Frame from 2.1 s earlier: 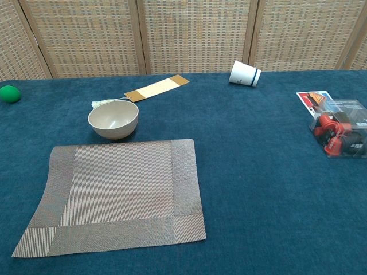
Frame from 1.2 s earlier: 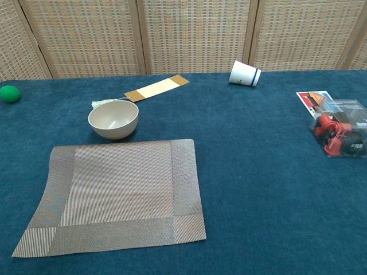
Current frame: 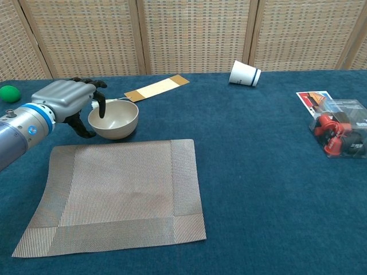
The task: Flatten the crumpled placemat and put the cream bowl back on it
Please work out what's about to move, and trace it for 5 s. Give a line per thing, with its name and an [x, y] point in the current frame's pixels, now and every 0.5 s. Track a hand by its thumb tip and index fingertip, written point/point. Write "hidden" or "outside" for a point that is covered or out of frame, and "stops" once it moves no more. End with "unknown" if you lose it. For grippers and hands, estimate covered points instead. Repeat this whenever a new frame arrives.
cream bowl: [114, 119] [120, 116] [90, 109] [35, 105] [19, 126] [12, 137] stops
left robot hand: [95, 134]/[102, 117] [105, 130]/[110, 119] [71, 113]/[75, 100] [15, 109]/[19, 96] [0, 127]/[1, 116] [0, 144]/[0, 131] outside [1, 211]/[34, 161] [0, 243]/[19, 201] [0, 258]/[19, 225] [15, 254]/[34, 230]

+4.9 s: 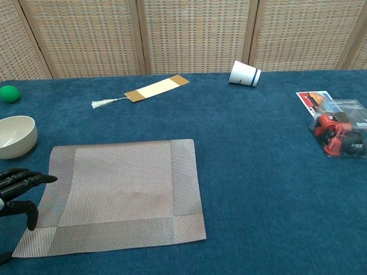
taupe woven placemat: [118, 197] [119, 195] [120, 195] [121, 194] [119, 190] [119, 168] [122, 154] [121, 155] [121, 163] [122, 166] [122, 166]
left robot hand: [12, 255]/[31, 230] [26, 253]/[45, 233] [33, 244]/[40, 239] [44, 211]/[49, 211] [77, 139]/[81, 136] [102, 90]/[106, 84] [99, 69]/[103, 62] [89, 70]/[95, 55] [88, 80]/[96, 42] [57, 92]/[66, 37] [11, 108]/[21, 44]

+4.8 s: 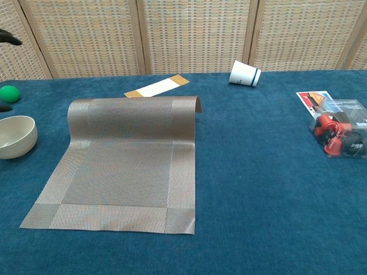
right robot hand: outside outside outside [366, 230]/[330, 171] [306, 251]/[254, 195] [257, 246]/[215, 191] [220, 244]/[181, 184] [202, 243]/[163, 176] [191, 238]/[159, 176] [178, 231]/[154, 181] [173, 220]/[162, 192]

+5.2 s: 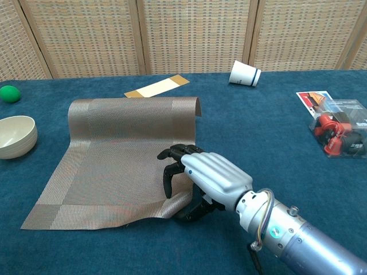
taupe woven placemat: [122, 164] [124, 166] [130, 166] [143, 166] [178, 167] [215, 165] [246, 163] [260, 161] [264, 163] stops
left robot hand: outside outside outside outside outside outside outside outside outside [25, 135]/[45, 84] [61, 138]/[83, 91]
right robot hand: [173, 216]/[169, 198] [172, 211]/[172, 199] [181, 205]/[181, 195] [206, 189]/[208, 181] [255, 165]/[260, 159] [300, 148]/[303, 141] [333, 141]/[328, 131] [353, 131]/[341, 113] [364, 133]/[342, 101] outside outside

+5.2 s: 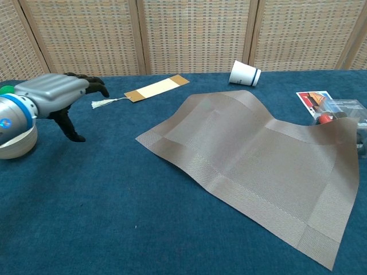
taupe woven placemat: [264, 163] [264, 163] [264, 163] [265, 163] [268, 162] [268, 162] [268, 162] [266, 163] [248, 170] [233, 183] [225, 193]
left robot hand: [85, 140]/[108, 96] [120, 140]/[143, 97] [135, 145]/[157, 108] [142, 143]/[160, 119] [158, 134]/[169, 121] [155, 134]/[159, 130] [154, 131]/[156, 131] [148, 132]/[151, 132] [117, 144]/[121, 146] [98, 172]/[102, 173] [93, 204]/[98, 208]

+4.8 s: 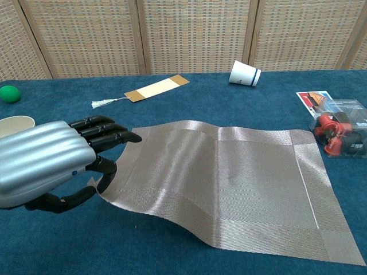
cream bowl: [12, 137] [12, 137] [12, 137] [12, 137] [12, 137] [12, 137] [12, 137] [16, 134] [26, 128] [79, 109] [173, 141]
taupe woven placemat: [229, 190] [220, 199] [217, 201] stops
left robot hand: [95, 189]/[99, 192] [90, 227]/[95, 231] [72, 236]/[124, 194] [48, 205]/[102, 150] [15, 171]/[38, 129] [0, 160]/[4, 131] [0, 158]/[0, 140] [0, 155]/[3, 148] [5, 146]/[7, 140] [58, 127]/[61, 122] [148, 160]/[152, 155]

